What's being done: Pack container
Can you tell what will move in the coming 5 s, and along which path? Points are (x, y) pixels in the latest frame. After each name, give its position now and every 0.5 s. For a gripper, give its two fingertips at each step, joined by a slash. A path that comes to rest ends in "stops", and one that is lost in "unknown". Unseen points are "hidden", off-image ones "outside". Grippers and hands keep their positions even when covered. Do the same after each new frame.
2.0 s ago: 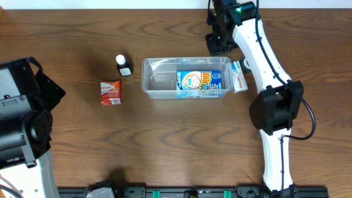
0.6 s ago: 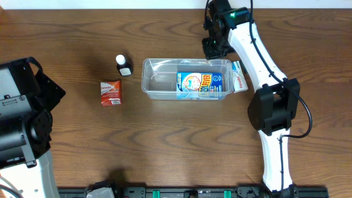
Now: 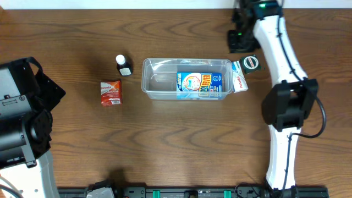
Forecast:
white Panadol box: (238, 77) (238, 77) (238, 77) (238, 77) (238, 77) (238, 77) (238, 77) (238, 73) (236, 54) (213, 48) (190, 63)
robot's right gripper: (231, 51)/(238, 51) (236, 62)/(253, 60) (243, 66)/(244, 66) (231, 72)/(231, 72) (231, 72)/(240, 70) (236, 73)/(246, 70) (232, 81)/(245, 78) (236, 83)/(242, 81) (239, 56)/(245, 54) (210, 57)/(216, 53) (190, 71)/(192, 65)

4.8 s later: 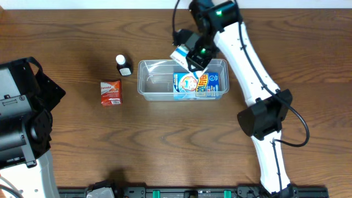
white Panadol box: (189, 62) (191, 66) (199, 69) (202, 73) stops
robot's right gripper: (191, 69)/(195, 64) (193, 71)/(195, 64) (205, 73)/(206, 65) (209, 80)/(211, 72) (206, 78)/(209, 62) (200, 60)/(210, 49) (240, 47)/(262, 41) (255, 56)/(278, 52) (243, 62)/(265, 55) (242, 65)/(260, 59) (244, 65)/(257, 61)

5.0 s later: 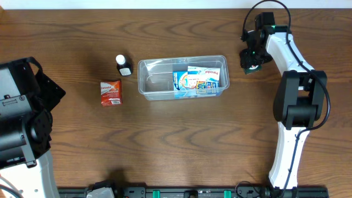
small dark green box with white ring: (251, 64) (242, 55) (228, 54) (206, 63) (200, 74) (198, 79) (197, 82) stops
robot's right gripper: (244, 65)/(257, 61) (236, 59)/(249, 54) (221, 48)/(236, 43) (196, 62)/(211, 58) (189, 76)/(204, 73) (190, 78)/(204, 77) (190, 80)/(209, 78) (191, 79)/(207, 77) (223, 47)/(241, 47) (273, 35)/(298, 45) (272, 35)/(296, 45)

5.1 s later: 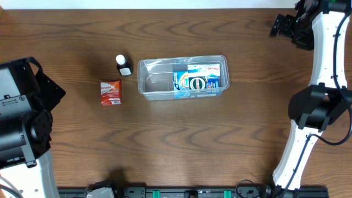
red Panadol box: (111, 93) (111, 93) (111, 93) (111, 93) (111, 93) (111, 93) (111, 93) (111, 93) (111, 93) (106, 87) (99, 79)
robot's left gripper: (11, 114)/(42, 85) (9, 108)/(39, 79) (43, 52)/(69, 30) (81, 57)/(106, 42) (75, 73)/(105, 67) (84, 78)/(111, 75) (91, 83)/(117, 81) (97, 91)/(121, 89) (99, 92)/(122, 90) (104, 92)/(118, 91) (96, 86)/(111, 85)

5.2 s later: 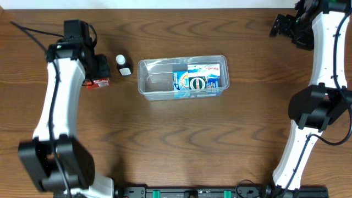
red Panadol box: (97, 76) (125, 70) (156, 70) (155, 72) (154, 74) (153, 75) (159, 78) (165, 80) stops
robot's left gripper: (89, 75)/(105, 72) (121, 62)/(137, 58) (150, 66)/(166, 63) (149, 71)/(165, 70) (146, 71)/(162, 71) (147, 72)/(162, 72) (155, 73)/(169, 72) (159, 78)/(174, 77) stops

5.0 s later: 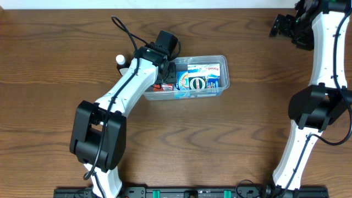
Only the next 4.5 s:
robot's left gripper: (157, 78)/(171, 77) (157, 78)/(171, 77) (155, 80)/(174, 79) (157, 81)/(176, 80) (133, 53)/(153, 48) (98, 55)/(118, 48) (105, 59)/(124, 55) (107, 56)/(123, 55) stops

